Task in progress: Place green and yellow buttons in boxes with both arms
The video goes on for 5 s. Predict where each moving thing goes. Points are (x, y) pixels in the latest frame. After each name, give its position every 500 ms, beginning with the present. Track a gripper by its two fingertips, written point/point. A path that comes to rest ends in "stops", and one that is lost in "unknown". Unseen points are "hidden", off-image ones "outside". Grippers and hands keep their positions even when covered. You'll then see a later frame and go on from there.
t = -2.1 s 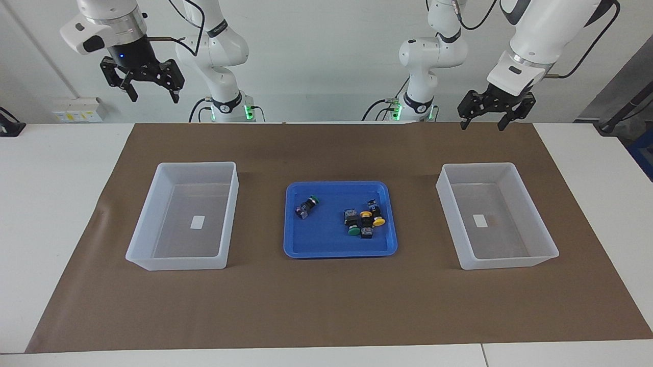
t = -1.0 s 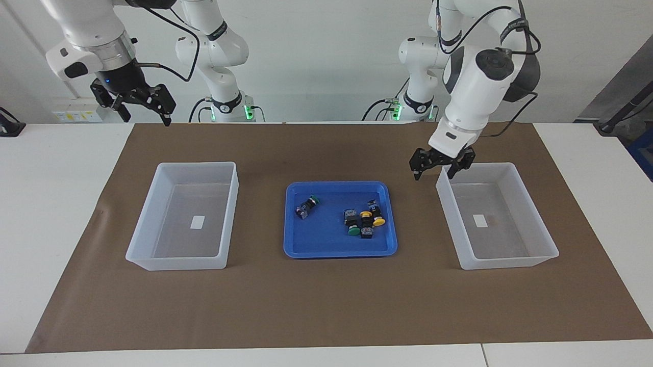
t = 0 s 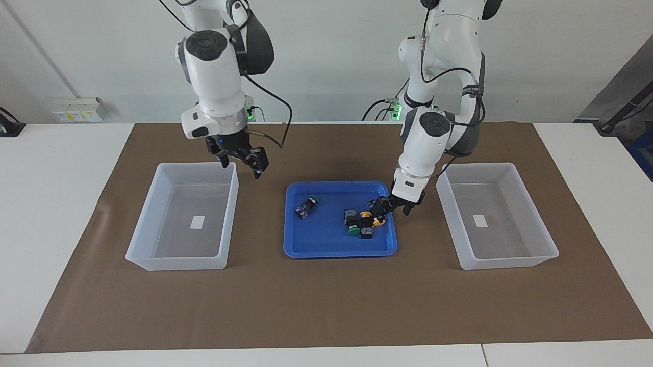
green push button: (306, 207) (306, 207) (306, 207) (306, 207) (306, 207) (304, 208) (304, 210) (280, 199) (219, 200) (172, 219) (179, 229)
yellow push button: (375, 213) (377, 213) (377, 213) (374, 212) (376, 213) (388, 218) (438, 222) (485, 222) (495, 222) (482, 226) (475, 229)
robot's left gripper: (381, 222)/(405, 215) (376, 226)/(393, 221) (373, 225)/(388, 220) (364, 221)/(378, 216) (367, 221)/(375, 218) (381, 228)/(388, 225) (430, 231)/(438, 228) (491, 230)/(499, 228) (489, 230)/(498, 229) (482, 232)/(493, 231) (477, 231)/(504, 229)
robot's right gripper: (227, 166)/(257, 177) (276, 189)/(296, 205) (305, 193)/(323, 210) (301, 194)/(319, 210) (303, 197)/(321, 212) (300, 202)/(318, 217) (303, 208)/(312, 215) (294, 198)/(301, 204) (205, 192)/(215, 195) (173, 222)/(183, 221) (176, 228)/(187, 227)

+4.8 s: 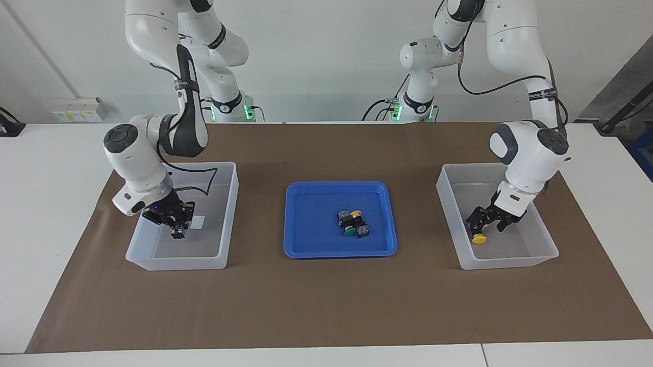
yellow push button: (359, 223) (359, 223) (359, 223) (359, 223) (360, 223) (362, 224) (368, 226) (395, 232) (453, 235) (506, 233) (511, 231)
robot's left gripper: (477, 232)/(500, 230) (476, 225)/(505, 223) (409, 223)/(436, 217) (369, 224)/(391, 216) (355, 219)/(375, 212) (356, 221)/(371, 216) (361, 224)/(370, 221) (382, 230)/(391, 226) (444, 229)/(454, 225) (501, 228)/(511, 225) (499, 227)/(508, 225)
robot's right gripper: (175, 228)/(186, 227) (166, 228)/(191, 225) (153, 209)/(187, 206) (197, 192)/(229, 194) (216, 191)/(247, 192) (231, 191)/(261, 193) (270, 201)/(300, 200) (305, 216)/(334, 209) (330, 220)/(357, 210) (335, 222)/(357, 212) (342, 221)/(353, 216)

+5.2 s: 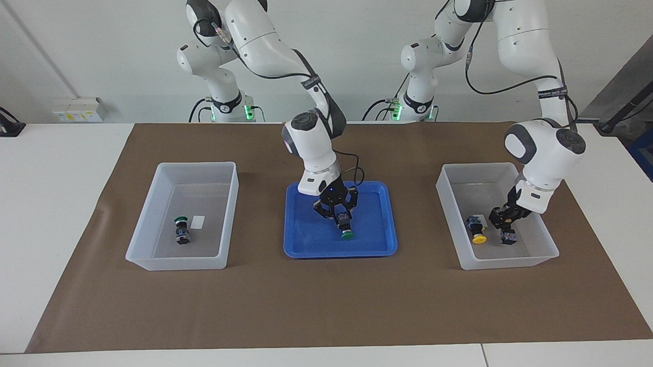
green push button: (345, 225) (288, 216) (210, 203) (193, 206) (197, 213) stops
robot's left gripper: (497, 228)/(507, 225) (492, 227)/(517, 222) (467, 197)/(498, 193) (467, 168)/(500, 163) (475, 144)/(509, 140) (481, 145)/(514, 140) (507, 152)/(540, 147) (514, 158)/(549, 153) stops
robot's right gripper: (338, 223)/(350, 218) (283, 211)/(297, 208) (194, 195)/(209, 192) (189, 201)/(202, 199) (194, 206)/(206, 205) (193, 207)/(216, 206) (171, 189)/(204, 188) (143, 145)/(181, 146) (136, 130)/(175, 131) (125, 134)/(163, 136) (128, 135)/(166, 137)

